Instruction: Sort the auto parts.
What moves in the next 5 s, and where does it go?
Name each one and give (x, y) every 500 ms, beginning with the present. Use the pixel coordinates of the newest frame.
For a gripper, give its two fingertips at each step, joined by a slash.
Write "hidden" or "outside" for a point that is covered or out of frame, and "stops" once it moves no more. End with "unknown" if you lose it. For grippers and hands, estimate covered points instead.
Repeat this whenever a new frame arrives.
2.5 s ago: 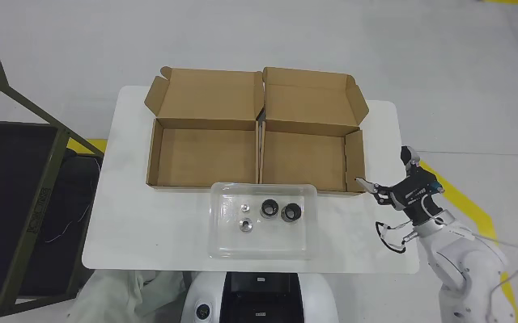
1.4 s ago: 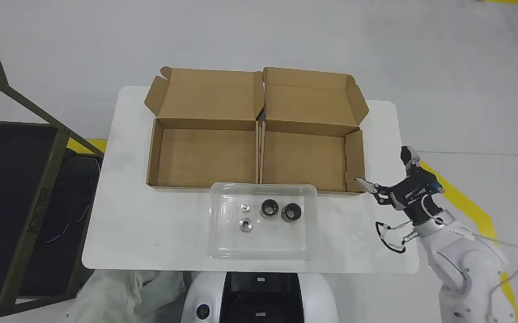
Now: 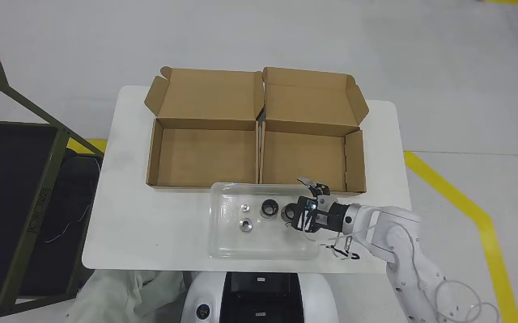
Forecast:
dark metal sleeve: (291, 212) (291, 212) (291, 212) (291, 212) (291, 212) (292, 212) (292, 211) (293, 209) (288, 205) (273, 195) (268, 185)
robot's right gripper: (286, 227)/(301, 176) (286, 227)/(301, 176) (287, 237)/(296, 186) (287, 240)/(292, 191) (288, 237)/(292, 192) (289, 232)/(293, 194) (289, 221)/(291, 202) (292, 221)/(295, 201) (288, 219)/(291, 197) (270, 207)/(275, 184) (261, 200)/(268, 172)

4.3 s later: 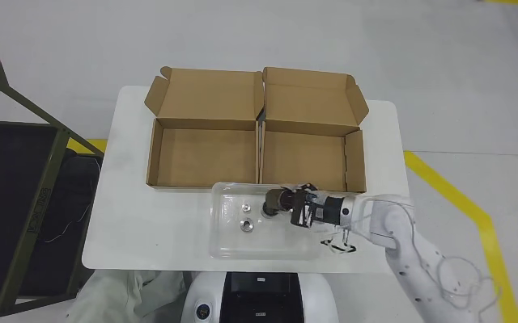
dark metal sleeve: (278, 200) (265, 188) (272, 179) (278, 170) (286, 169) (275, 168) (277, 163) (279, 159) (280, 156) stops
robot's right gripper: (277, 210)/(282, 188) (262, 201)/(268, 176) (264, 201)/(272, 170) (273, 189)/(287, 155) (279, 187)/(295, 154) (269, 182)/(281, 154) (272, 173)/(282, 153) (274, 165)/(286, 149) (273, 157)/(283, 142) (274, 160)/(285, 146) (270, 166)/(292, 138)

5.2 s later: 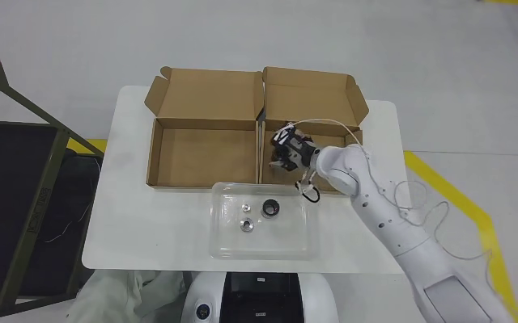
dark metal sleeve: (270, 208) (270, 208) (270, 208) (270, 208) (270, 208) (270, 208) (270, 208) (269, 208) (263, 207) (261, 196) (266, 172)
robot's right gripper: (269, 166)/(296, 132) (261, 186)/(282, 141) (255, 224)/(268, 171) (258, 235)/(269, 183) (261, 237)/(270, 187) (263, 235)/(273, 187) (263, 229)/(272, 190) (264, 215)/(268, 197) (259, 218)/(263, 199) (253, 209)/(258, 187) (257, 190)/(263, 163)

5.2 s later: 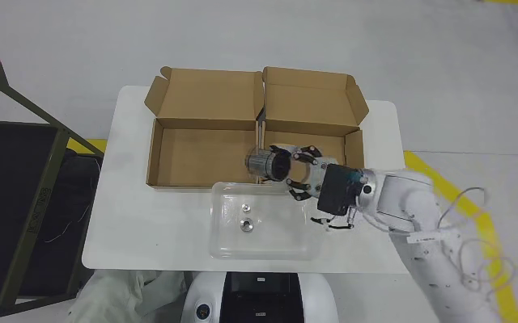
dark metal sleeve: (268, 164) (295, 128) (299, 122) (295, 127) (298, 136) (308, 139) (307, 147) (304, 151) stops
robot's right gripper: (263, 178)/(271, 149) (291, 142)/(303, 106) (303, 137)/(316, 101) (287, 137)/(300, 111) (290, 144)/(302, 125) (300, 144)/(312, 130) (299, 150)/(310, 138) (295, 153)/(306, 142) (291, 158)/(304, 145) (288, 164)/(315, 134) (282, 168)/(309, 129)

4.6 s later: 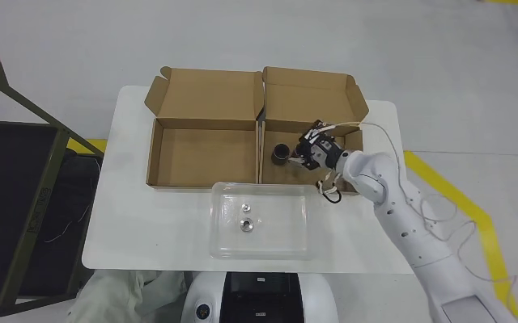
large silver bushing: (247, 225) (247, 225) (247, 225) (247, 225) (247, 225) (247, 225) (247, 225) (247, 225) (247, 225) (243, 223) (237, 220)
robot's right gripper: (288, 162)/(317, 130) (278, 175)/(303, 132) (256, 218)/(268, 166) (249, 243)/(253, 189) (253, 246)/(254, 201) (255, 245)/(255, 209) (249, 247)/(249, 212) (246, 248)/(246, 215) (244, 235)/(244, 225) (239, 243)/(239, 232) (233, 230)/(234, 219)

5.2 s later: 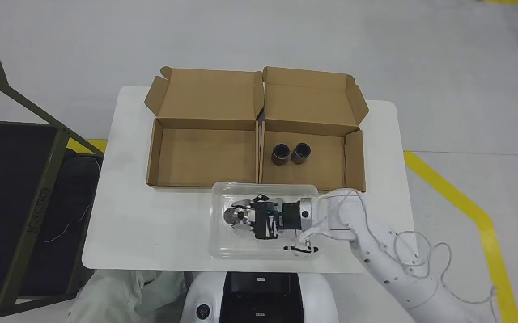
large silver bushing: (236, 216) (247, 187) (260, 161) (287, 142) (288, 144) (260, 148) (240, 147) (225, 147) (215, 151) stops
robot's right gripper: (232, 222)/(233, 210) (242, 194)/(243, 180) (254, 169)/(257, 154) (279, 149)/(284, 133) (279, 150)/(285, 134) (252, 156)/(256, 141) (235, 152)/(238, 141) (220, 149)/(224, 139) (210, 152)/(214, 143) (209, 158)/(212, 150) (211, 160)/(215, 153)

